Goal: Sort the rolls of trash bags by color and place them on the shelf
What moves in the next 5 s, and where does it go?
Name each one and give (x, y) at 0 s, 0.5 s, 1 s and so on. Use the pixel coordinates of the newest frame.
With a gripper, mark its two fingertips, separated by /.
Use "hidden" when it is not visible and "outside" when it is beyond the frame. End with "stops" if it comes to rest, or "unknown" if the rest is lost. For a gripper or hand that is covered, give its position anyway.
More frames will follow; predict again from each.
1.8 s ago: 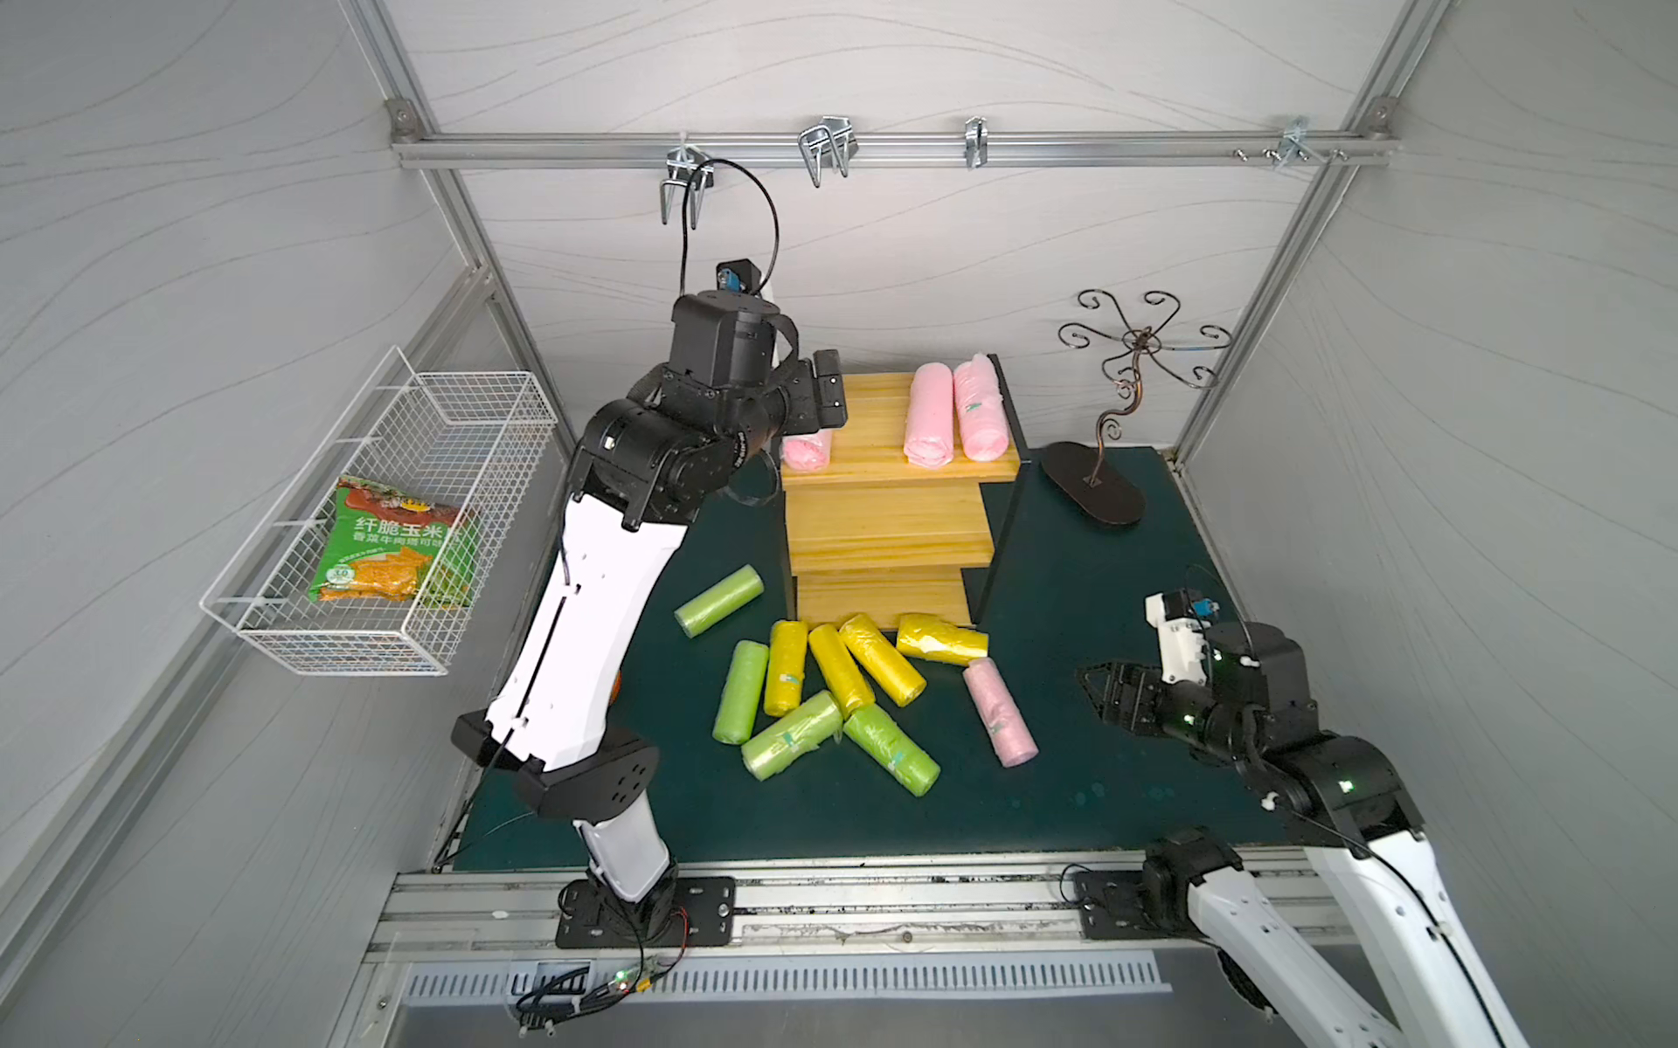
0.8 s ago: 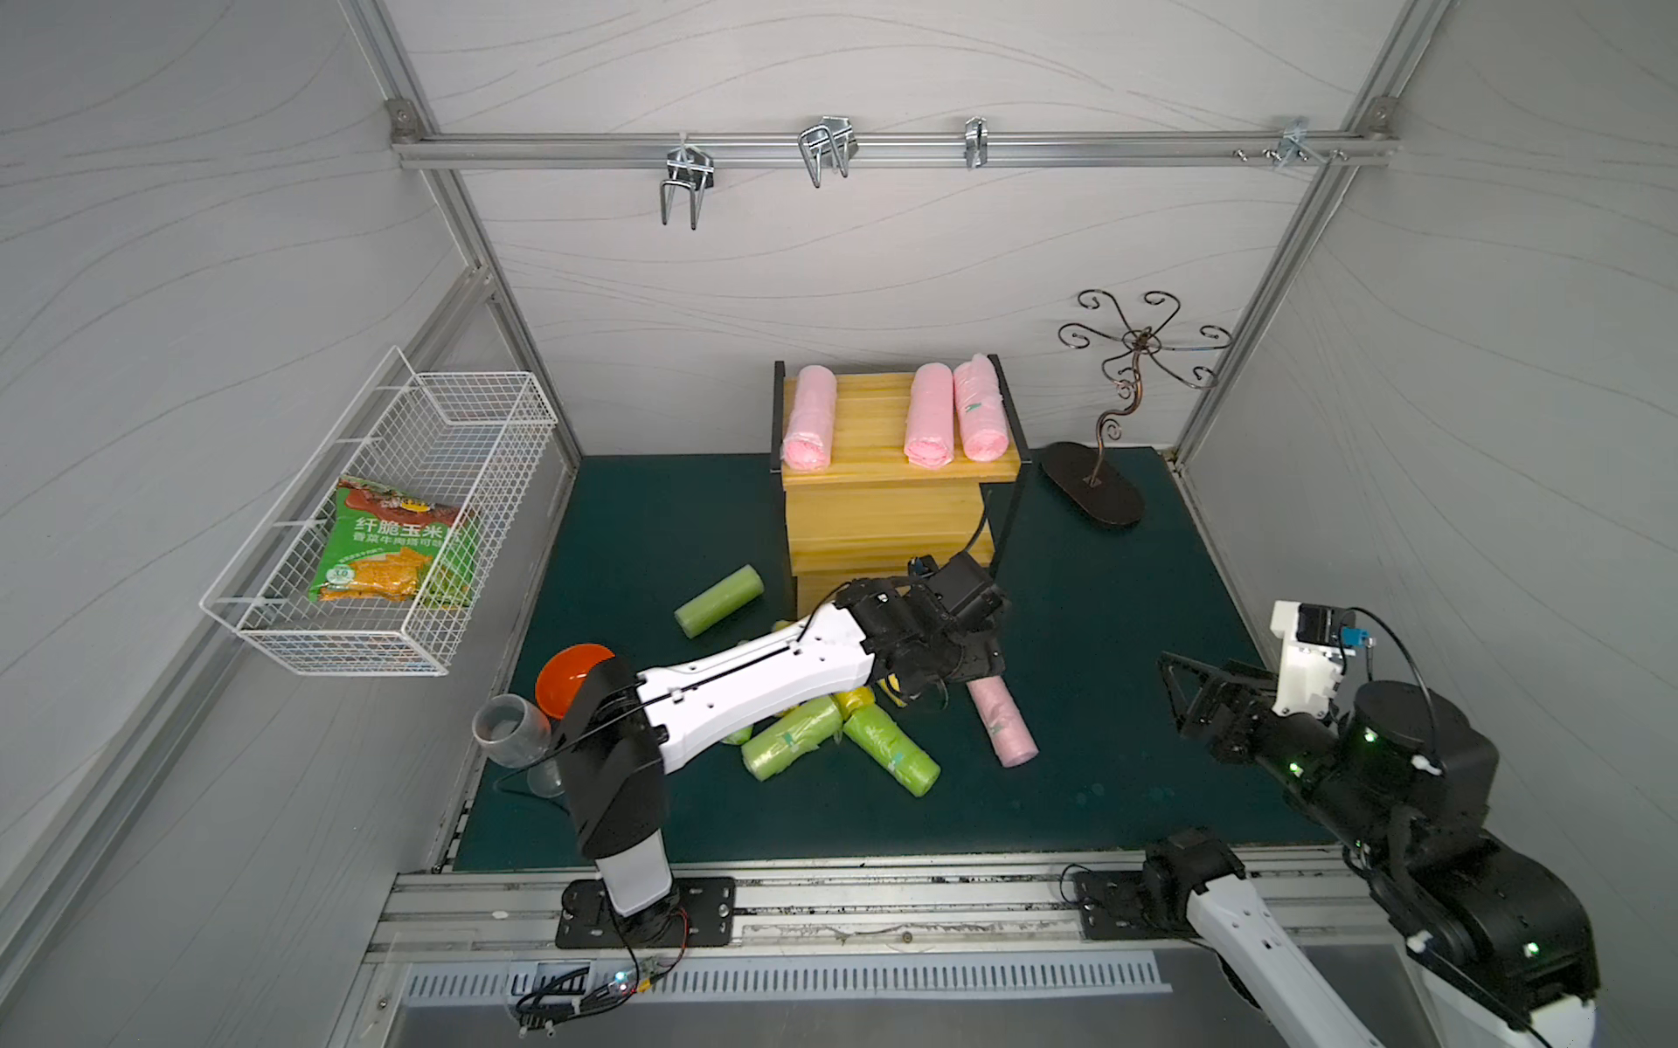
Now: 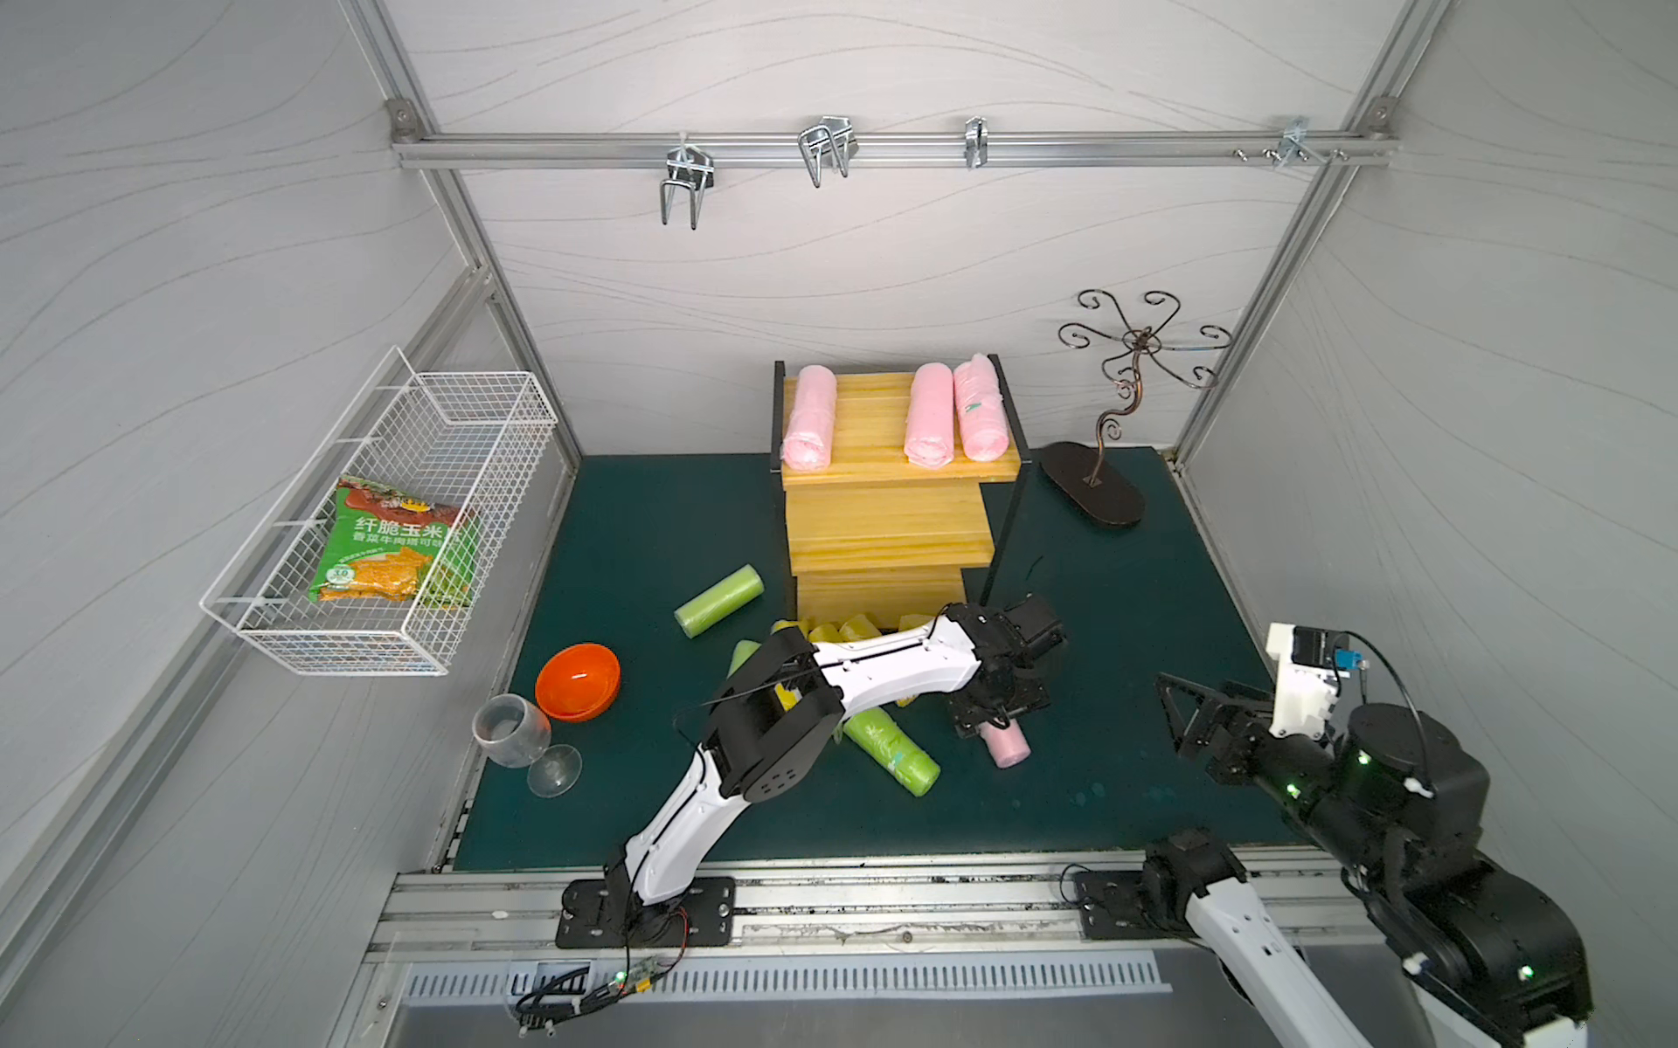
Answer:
pink trash bag roll: (994, 713) (986, 713) (973, 713) (963, 591) (912, 486) (873, 439) (877, 426) (873, 410) hidden hidden hidden
robot's left gripper: (981, 726)/(1034, 707) (973, 726)/(996, 721) (962, 722)/(986, 721) (972, 614)/(1002, 621) (871, 473)/(902, 481) (851, 444)/(879, 448) (859, 438)/(887, 442) (851, 404)/(879, 407) (854, 404)/(881, 407) (844, 408)/(897, 413) (845, 413)/(895, 417)
robot's right gripper: (1154, 677)/(1217, 683) (1148, 681)/(1211, 687) (1149, 681)/(1213, 685) (1153, 674)/(1214, 680) (1133, 682)/(1190, 687) (1125, 687)/(1181, 691) stops

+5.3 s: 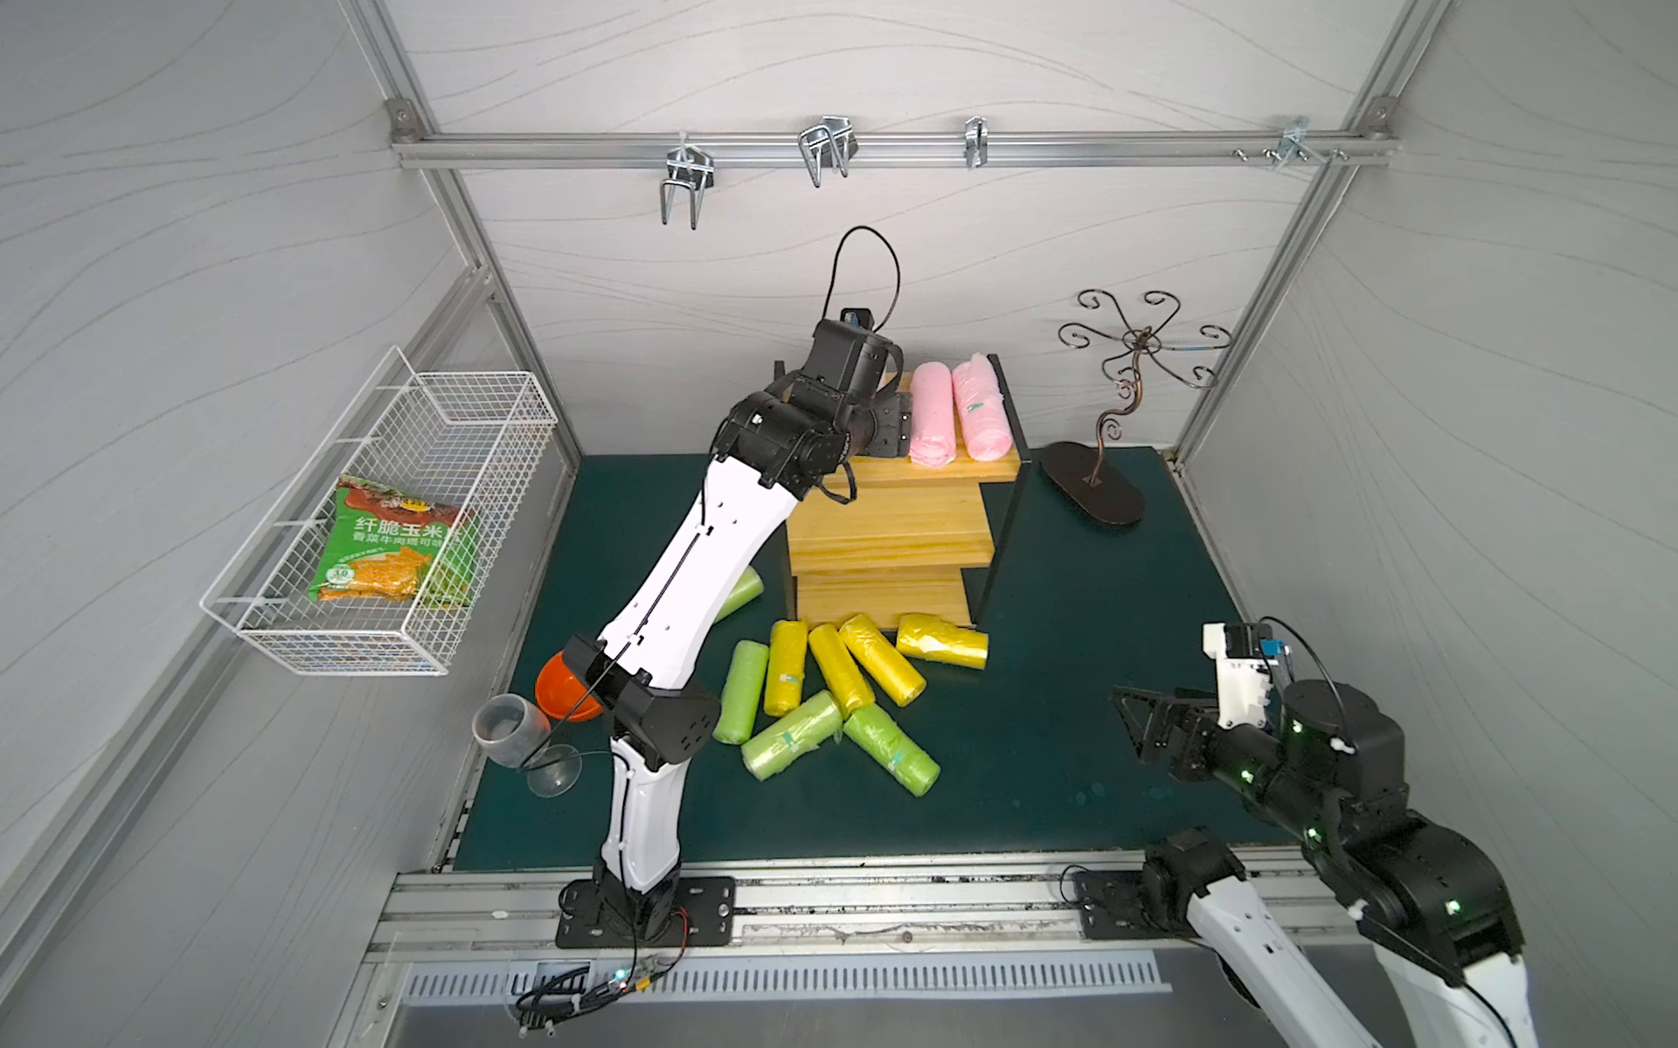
yellow trash bag roll: (941, 639) (941, 639) (941, 639) (941, 639) (941, 639) (941, 641) (937, 652) (930, 663) (928, 665) (906, 595) (870, 570)
robot's left gripper: (841, 408)/(899, 412) (816, 379)/(904, 393) (685, 504)/(763, 511) (672, 576)/(740, 576) (678, 593)/(746, 591) (680, 597)/(747, 593) (682, 602)/(749, 599) (681, 604)/(747, 600) (678, 609)/(743, 604) (675, 610)/(737, 604) (668, 616)/(730, 610)
robot's right gripper: (1110, 692)/(1169, 692) (1055, 682)/(1110, 678) (983, 679)/(1031, 666) (942, 680)/(988, 643) (929, 675)/(966, 629) (924, 668)/(957, 624) (921, 683)/(956, 650) (919, 697)/(956, 673) (936, 698)/(957, 686) (894, 634)/(913, 629) (847, 602)/(863, 607)

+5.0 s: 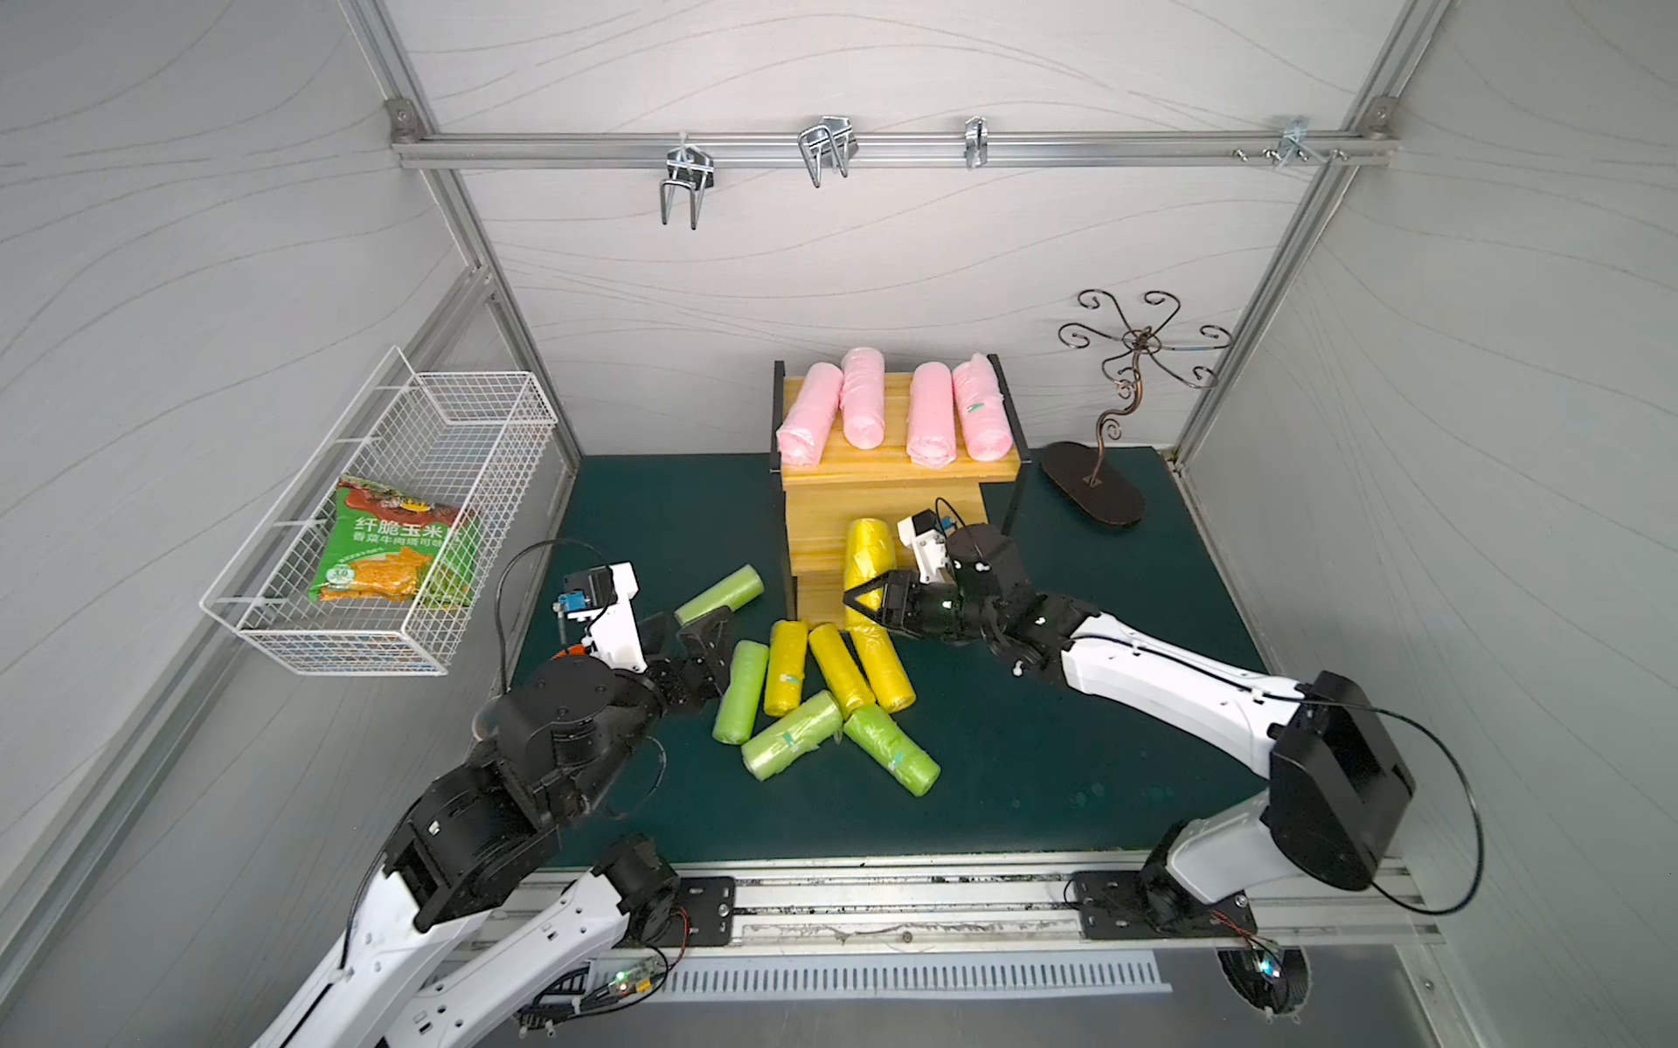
yellow trash bag roll: (868, 569) (845, 536) (828, 530) (824, 527) (818, 521) (810, 521) (806, 538) (819, 546) (828, 545) (819, 534) (814, 525)
robot's right gripper: (847, 597)/(862, 603) (823, 540)/(834, 552) (806, 542)/(817, 555) (804, 539)/(817, 551) (799, 532)/(816, 545) (798, 533)/(817, 548) (805, 545)/(821, 556) (817, 556)/(830, 565) (828, 560)/(846, 564) (810, 549)/(835, 546) (800, 548)/(827, 544)

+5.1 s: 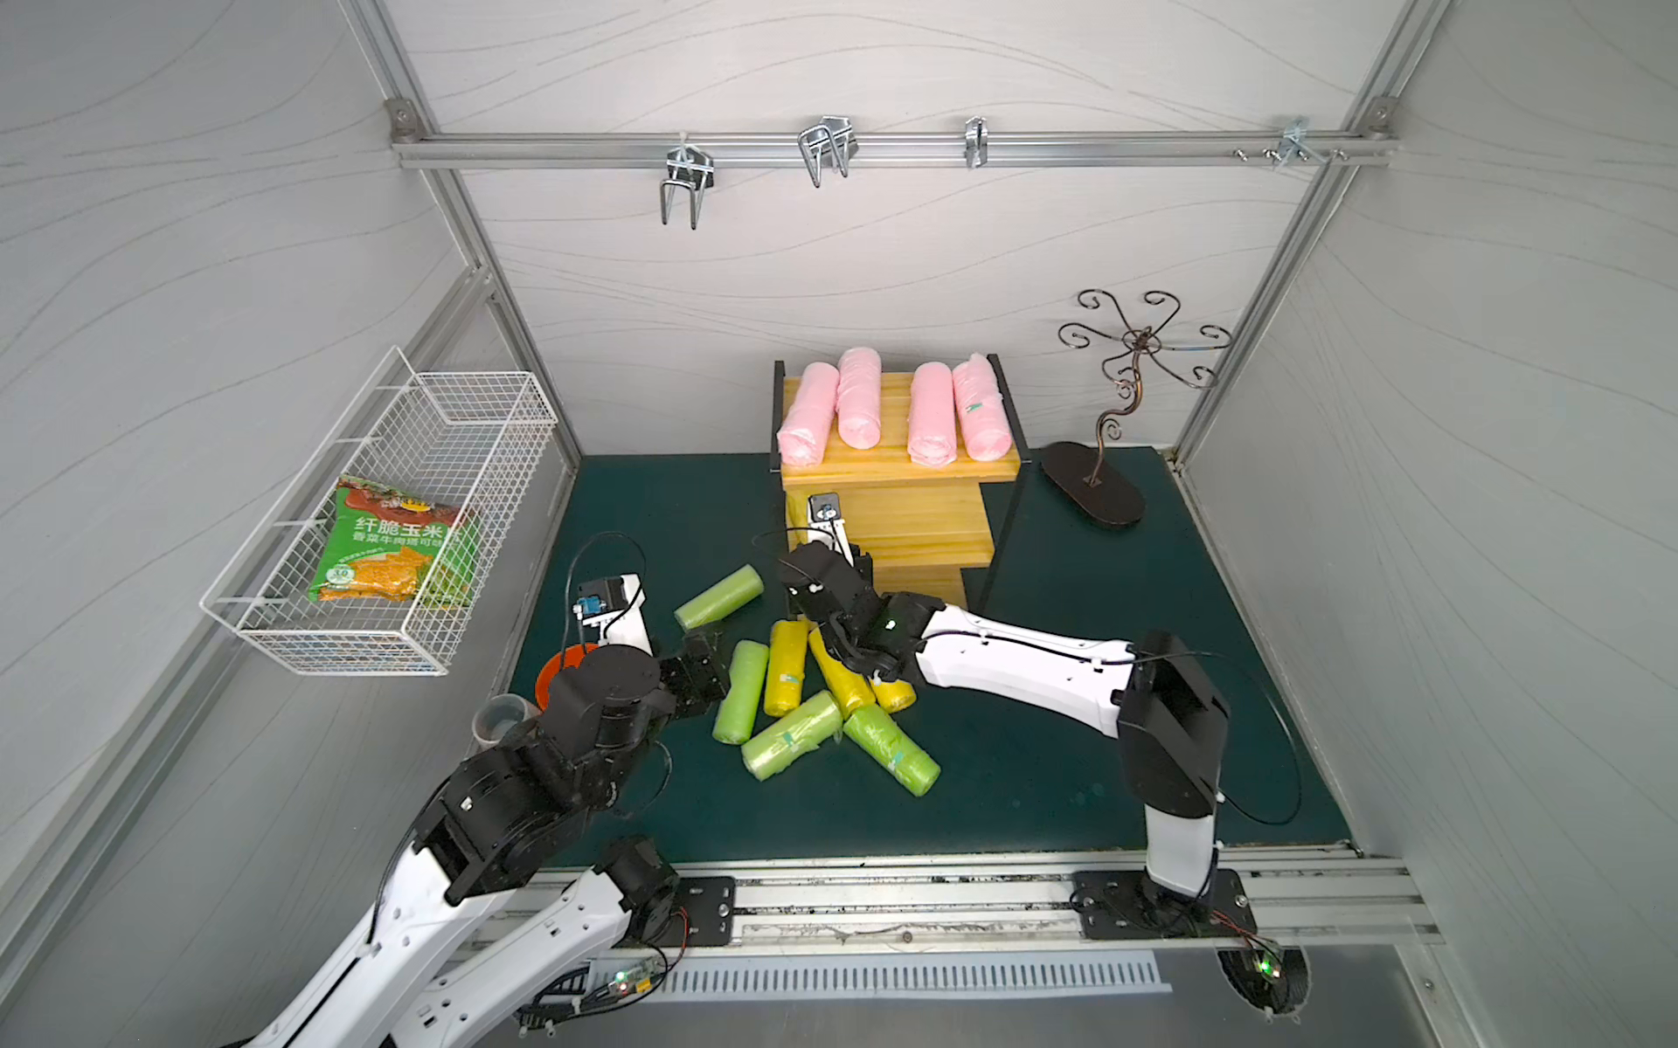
yellow trash bag roll: (881, 660) (881, 660) (881, 660) (881, 660) (881, 660) (881, 660) (881, 660) (880, 660) (881, 657) (888, 648) (923, 607)
robot's right gripper: (801, 547)/(829, 543) (803, 545)/(830, 543) (805, 546)/(840, 546) (808, 548)/(857, 545) (820, 554)/(872, 548) (898, 613)/(945, 600) (902, 696)/(942, 686) (885, 701)/(926, 693) (872, 695)/(909, 687) (886, 694)/(904, 690) (921, 650)/(944, 644)

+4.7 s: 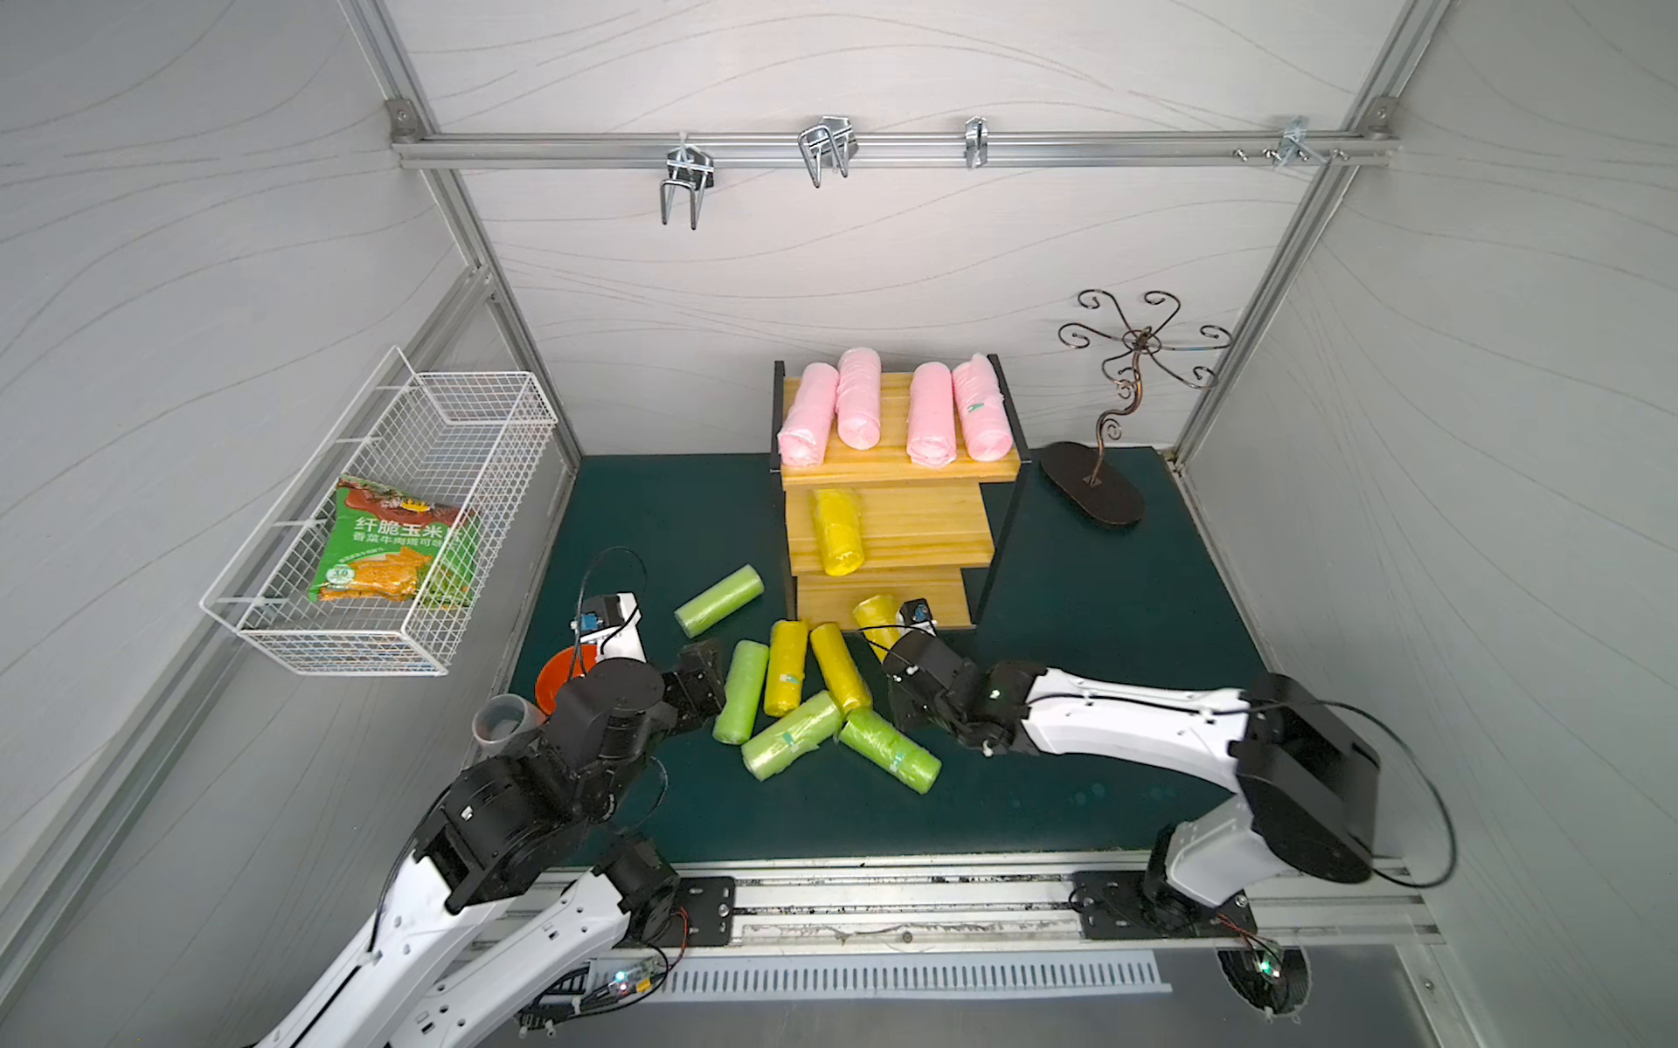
yellow trash bag roll: (891, 645) (929, 587) (908, 551) (890, 533) (878, 528) (876, 525) (877, 529) (880, 529) (887, 529) stops
robot's right gripper: (895, 683)/(915, 677) (940, 639)/(964, 632) (913, 592)/(936, 589) (886, 570)/(908, 568) (881, 560)/(903, 559) (877, 553)/(899, 553) (870, 554)/(898, 554) (867, 557)/(903, 557) (878, 560)/(918, 557) (907, 584)/(948, 576) (884, 673)/(921, 661)

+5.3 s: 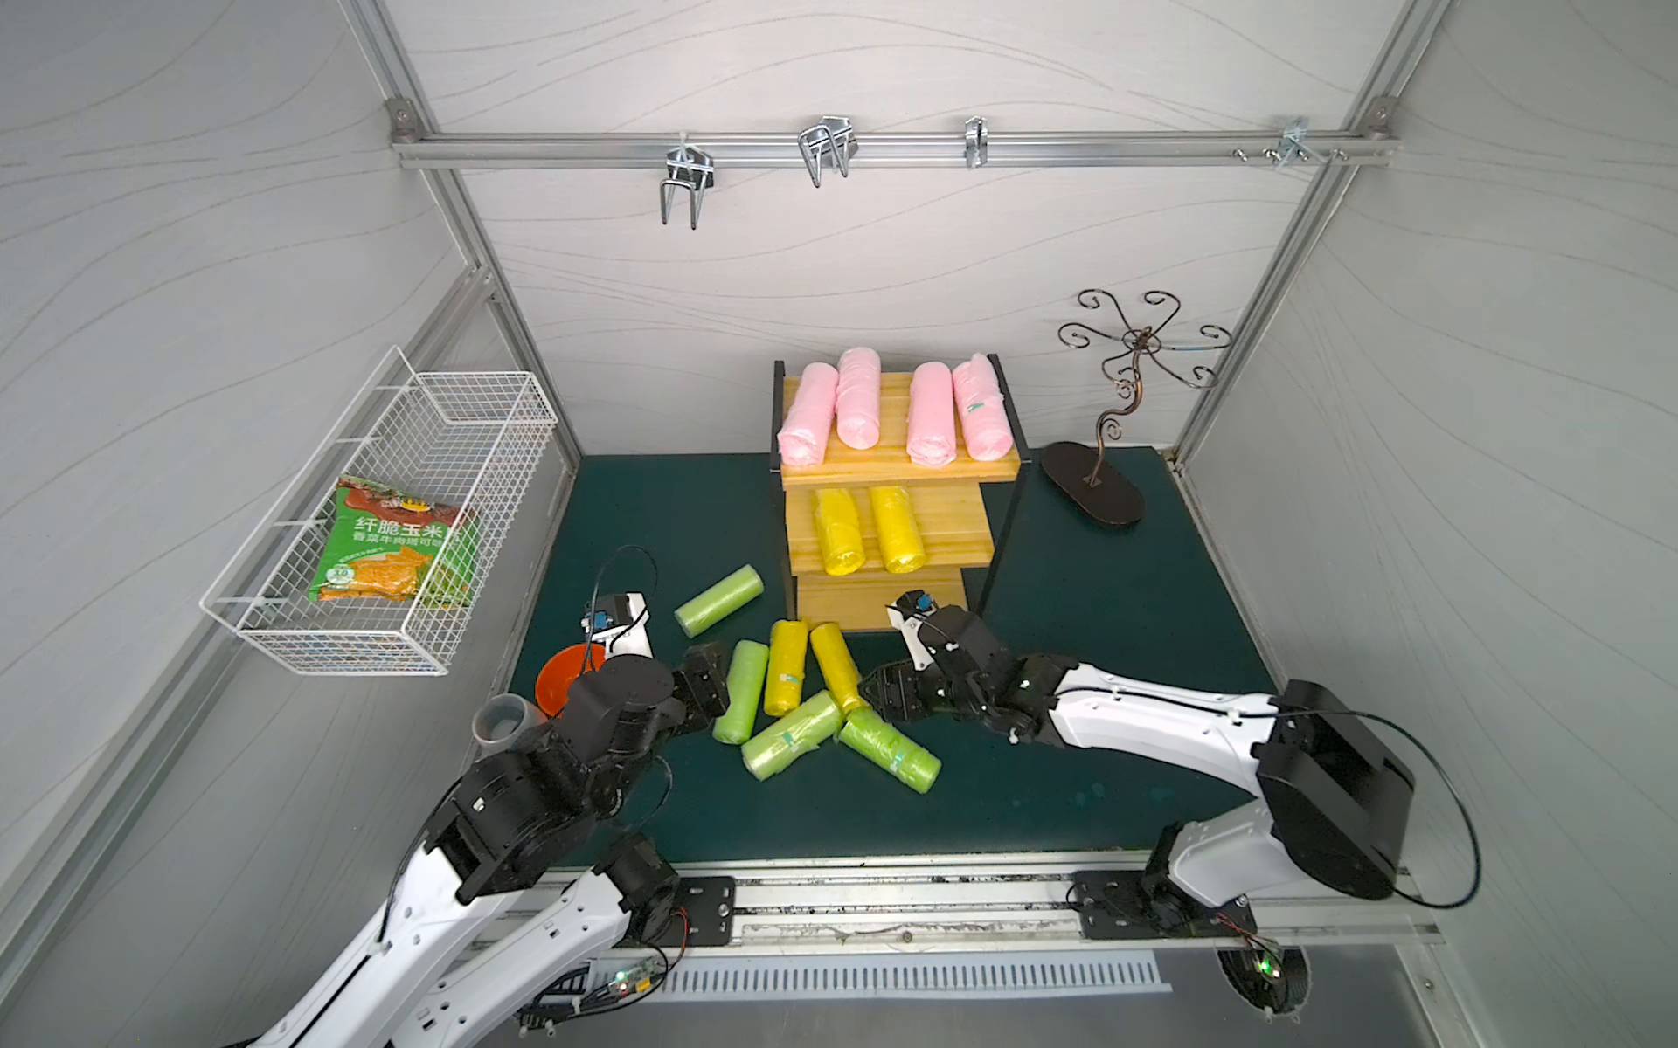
yellow trash bag roll: (842, 668) (842, 668) (841, 668) (840, 667) (846, 661) (863, 644) (910, 604) (956, 563) (945, 546) (931, 531) (933, 527)
robot's right gripper: (859, 692)/(898, 680) (834, 706)/(873, 694) (837, 693)/(876, 682) (838, 699)/(876, 688) (849, 695)/(863, 690) (863, 670)/(878, 664) (916, 645)/(932, 638) (960, 606)/(977, 601) (954, 595)/(971, 592) (935, 566)/(952, 564) (934, 557)/(951, 554)

